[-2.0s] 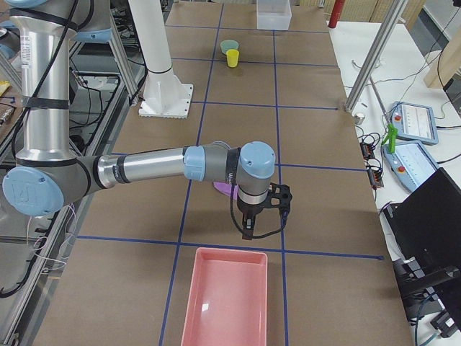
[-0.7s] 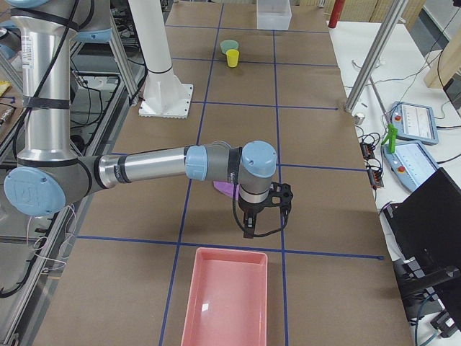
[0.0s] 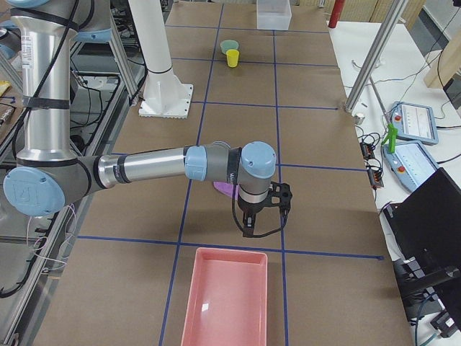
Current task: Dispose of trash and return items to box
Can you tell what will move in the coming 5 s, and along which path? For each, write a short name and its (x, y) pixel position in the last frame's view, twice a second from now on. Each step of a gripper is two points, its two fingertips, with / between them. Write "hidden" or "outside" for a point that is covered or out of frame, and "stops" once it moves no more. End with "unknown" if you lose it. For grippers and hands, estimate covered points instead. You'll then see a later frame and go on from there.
pale green bowl: (230, 47) (230, 47) (230, 47) (230, 47) (230, 47) (230, 47) (230, 47) (230, 45) (230, 43) (232, 36) (247, 19)
robot's left gripper: outside/(266, 0) outside/(266, 0) outside/(264, 1) outside/(265, 1) (262, 5)/(263, 10) (248, 22)/(249, 26) (237, 37)/(239, 42) (231, 43)/(231, 47) (229, 47)/(229, 48) (230, 36)/(230, 36) (243, 22)/(243, 22)

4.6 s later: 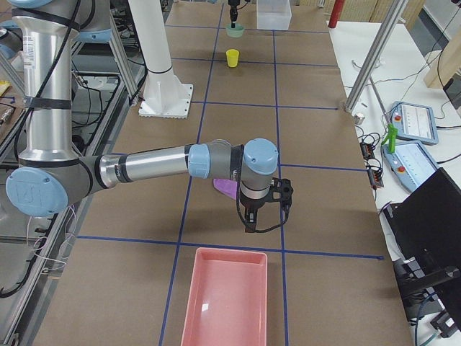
pale green bowl: (235, 30) (251, 14) (261, 7) (268, 4) (274, 1) hidden hidden hidden hidden hidden hidden
robot's left gripper: (233, 31)/(233, 31) (247, 18)/(247, 18) outside outside (271, 0)/(272, 0) (271, 5)/(272, 5) (270, 13)/(270, 13) (266, 16)/(268, 18) (267, 12)/(271, 15) (278, 1)/(283, 4) outside
robot's right gripper: (250, 204)/(249, 229) (250, 204)/(249, 229) (249, 203)/(249, 228) (249, 202)/(249, 226) (248, 201)/(249, 225) (248, 201)/(249, 225) (248, 201)/(249, 225) (248, 201)/(249, 225) (248, 200)/(249, 224) (247, 187)/(249, 210) (245, 175)/(248, 196)

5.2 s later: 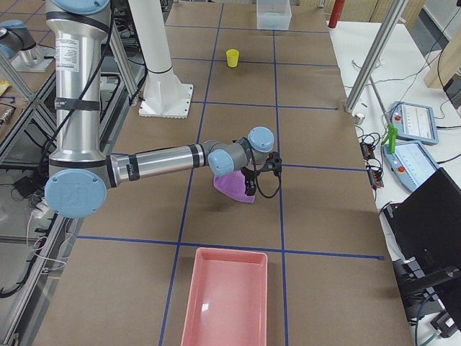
purple cloth: (235, 187) (234, 185) (234, 182) (234, 176) (235, 169) (238, 163) (248, 157) (254, 160) (257, 163) (257, 168) (257, 174)
robot's left gripper: outside outside outside outside (270, 4)/(276, 7) (260, 22)/(266, 27) (247, 33)/(251, 38) (237, 43)/(240, 49) (232, 48)/(235, 53) (228, 51)/(231, 57) (229, 56)/(229, 57)
robot's right gripper: (244, 174)/(247, 194) (243, 174)/(245, 193) (238, 168)/(239, 186) (236, 167)/(236, 173) (238, 162)/(237, 162) (243, 155)/(243, 156) (252, 150)/(252, 151) (259, 151)/(259, 152) (260, 155)/(260, 156) (261, 158)/(261, 158) (260, 163)/(259, 164)

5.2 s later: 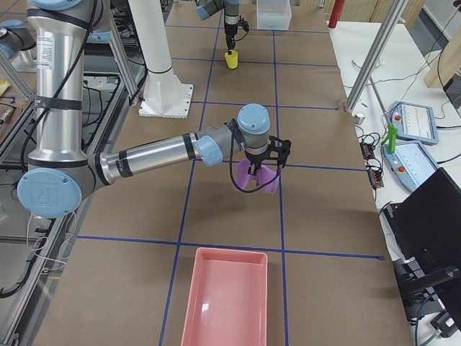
yellow cup: (231, 59) (235, 51) (246, 36) (254, 24) hidden hidden hidden hidden (275, 0) (272, 1) (270, 3)
purple cloth: (256, 177) (251, 204) (238, 250) (227, 290) (224, 306) (221, 322) (219, 329) stops
robot's left gripper: (229, 57)/(229, 57) (231, 50)/(231, 50) (243, 35)/(243, 35) (254, 19)/(254, 19) (263, 8)/(263, 8) outside outside outside outside outside (264, 2)/(264, 2)
robot's right gripper: (259, 168)/(258, 168) (253, 191)/(253, 192) (243, 236)/(243, 237) (227, 284)/(227, 286) (224, 316)/(223, 322) (238, 286)/(237, 315) (257, 229)/(255, 258) (261, 178)/(258, 203) (260, 159)/(256, 183) (259, 155)/(254, 178) (258, 153)/(253, 176)

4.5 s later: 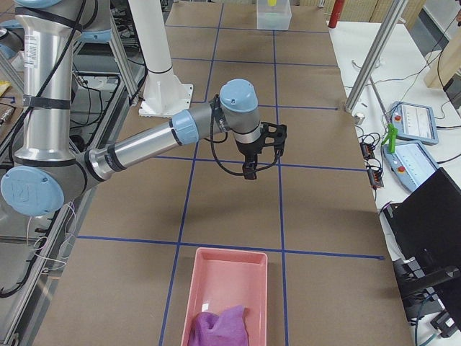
robot's left gripper: outside (264, 2)/(264, 2) (263, 1)/(267, 2) outside outside outside outside outside stops
robot's right gripper: (259, 155)/(254, 178) (258, 153)/(253, 176) (257, 152)/(252, 176) (256, 153)/(251, 176) (255, 157)/(249, 179) (249, 170)/(242, 192) (236, 191)/(231, 214) (227, 209)/(224, 233) (225, 215)/(220, 241) (225, 219)/(220, 246) (225, 219)/(220, 246)

